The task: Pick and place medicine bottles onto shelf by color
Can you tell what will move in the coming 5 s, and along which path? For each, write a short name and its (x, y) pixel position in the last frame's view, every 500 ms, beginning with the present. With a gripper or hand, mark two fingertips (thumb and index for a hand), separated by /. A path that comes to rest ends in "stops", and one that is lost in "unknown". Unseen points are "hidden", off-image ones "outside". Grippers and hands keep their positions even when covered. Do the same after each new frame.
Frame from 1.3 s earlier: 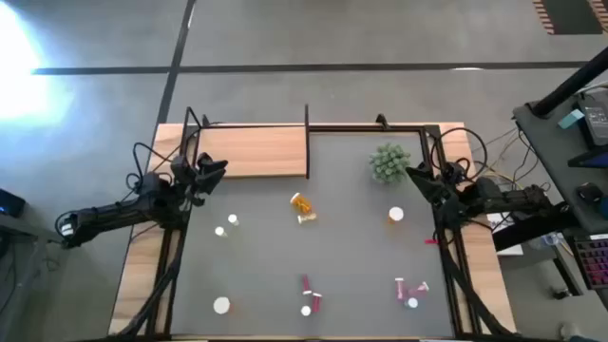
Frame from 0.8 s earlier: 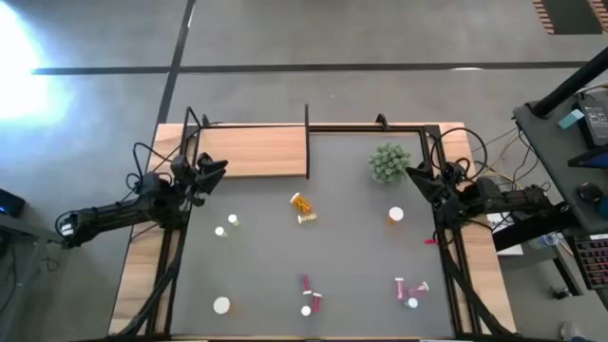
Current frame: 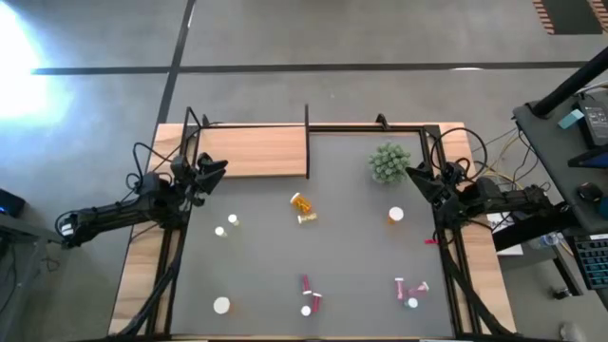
robot's left gripper: (235, 165)/(233, 172) (235, 165)/(233, 172) (235, 165)/(233, 172) (235, 165)/(233, 172) (235, 165)/(233, 172) (235, 165)/(233, 172) (235, 165)/(233, 172) (235, 165)/(233, 172) (234, 165)/(232, 171) (217, 147)/(216, 153) (222, 144)/(221, 150)

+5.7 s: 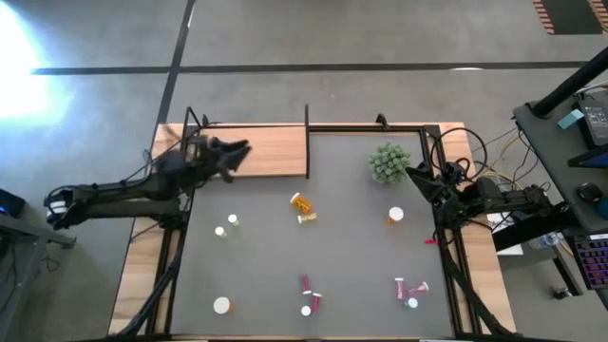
robot's left gripper: (252, 144)/(255, 148) (261, 159)/(268, 162) (243, 171)/(253, 171) (232, 187)/(242, 187) (226, 203)/(237, 203) (226, 214)/(237, 212) (226, 219)/(236, 216) (228, 217)/(238, 214) (225, 219)/(236, 216) (228, 221)/(238, 218) (228, 225)/(238, 222)

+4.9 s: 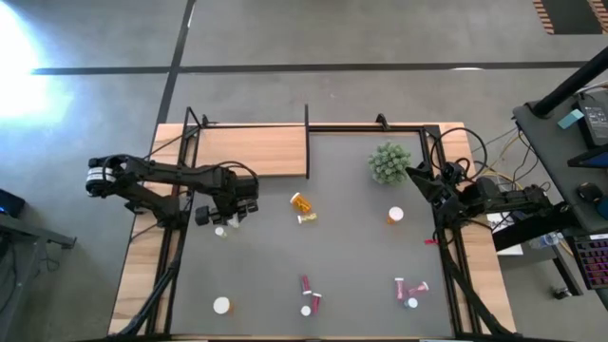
small pale yellow bottle with white cap: (234, 221) (234, 221) (238, 216) (237, 191) (235, 172) (234, 159) (232, 145) (227, 138) (223, 133) stops
gloved human hand: outside outside outside outside outside outside (228, 339)/(231, 331) (218, 325)/(223, 312) (212, 317)/(217, 304) (209, 313)/(215, 302) (210, 310)/(216, 298)
robot's left gripper: (228, 225)/(238, 222) (231, 224)/(237, 222) (236, 218)/(242, 216) (235, 193)/(241, 190) (230, 174)/(236, 170) (230, 161)/(235, 158) (231, 151)/(235, 146) (227, 144)/(229, 139) (226, 139)/(228, 134) stops

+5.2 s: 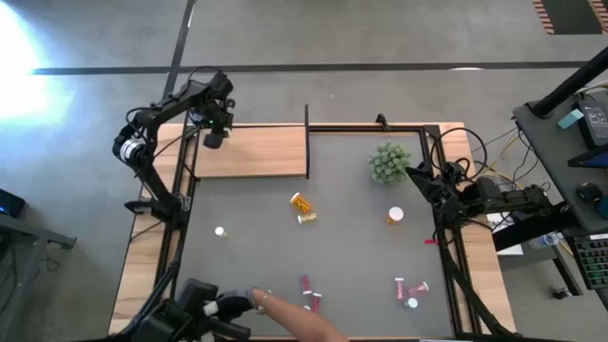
small pale yellow bottle with white cap: (227, 131) (238, 129) (247, 135) (250, 139) (258, 138) (263, 140) (264, 144) (266, 142) (267, 141) (264, 143) (253, 155)
gloved human hand: (211, 309)/(218, 297) (220, 312)/(229, 302) (230, 322)/(239, 312) (233, 326)/(242, 316) (238, 325)/(249, 315) (243, 328)/(254, 318) (243, 330)/(253, 320) (245, 331)/(255, 322) outside outside outside
robot's left gripper: (229, 137)/(230, 132) (244, 136)/(246, 131) (253, 144)/(256, 139) (256, 149)/(258, 144) (263, 143)/(266, 137) (269, 147)/(271, 141) (271, 153)/(273, 147) (274, 149)/(276, 143) (275, 144)/(278, 139) (269, 147)/(272, 142) (255, 163)/(260, 159)

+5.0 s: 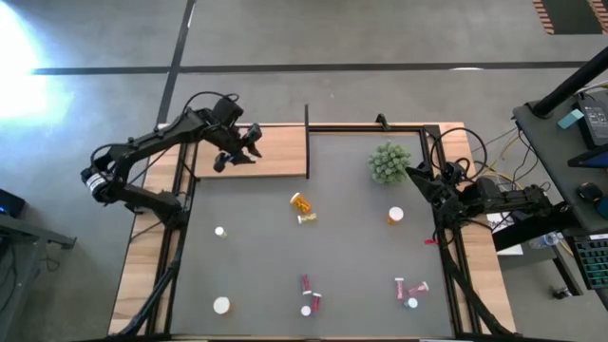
small pale yellow bottle with white cap: (253, 155) hidden hidden hidden (290, 161) (303, 180) (305, 182) (309, 176) (309, 177) (308, 190) (307, 195)
robot's left gripper: (255, 163)/(260, 159) (256, 179)/(261, 177) (259, 186)/(265, 184) (274, 182)/(279, 180) (293, 175)/(297, 174) (305, 191)/(307, 193) (307, 194)/(309, 196) (313, 188)/(313, 190) (313, 190)/(313, 193) (311, 203)/(311, 206) (311, 204)/(311, 207)
robot's right gripper: (408, 178)/(402, 171) (408, 178)/(403, 171) (408, 178)/(403, 171) (408, 178)/(402, 171) (408, 178)/(403, 171) (408, 178)/(403, 171) (409, 173)/(404, 166) (411, 165)/(405, 162) (413, 160)/(406, 159) (414, 158)/(407, 157) (391, 166)/(390, 161)

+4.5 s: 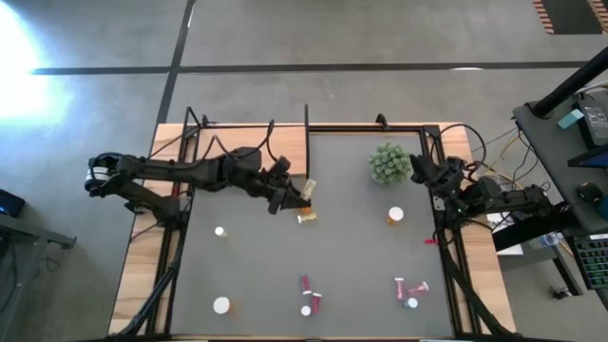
small pale yellow bottle with white cap: (308, 190) (307, 195) (307, 199) (307, 204) (305, 208) (305, 209) (305, 202) (306, 191) (306, 190) (309, 185) (309, 185)
robot's left gripper: (311, 203)/(311, 206) (311, 204)/(311, 207) (309, 209)/(309, 212) (309, 215)/(308, 219) (309, 220)/(308, 223) (309, 221)/(308, 225) (314, 201)/(314, 207) (315, 198)/(315, 204) (315, 198)/(316, 203) stops
robot's right gripper: (414, 158)/(407, 157) (391, 166)/(390, 161) (348, 195)/(349, 183) (324, 196)/(326, 183) (307, 208)/(307, 194) (304, 211)/(304, 197) (304, 195)/(307, 184) (301, 187)/(304, 177) (302, 184)/(303, 180) (306, 180)/(307, 175) (306, 180)/(307, 175)

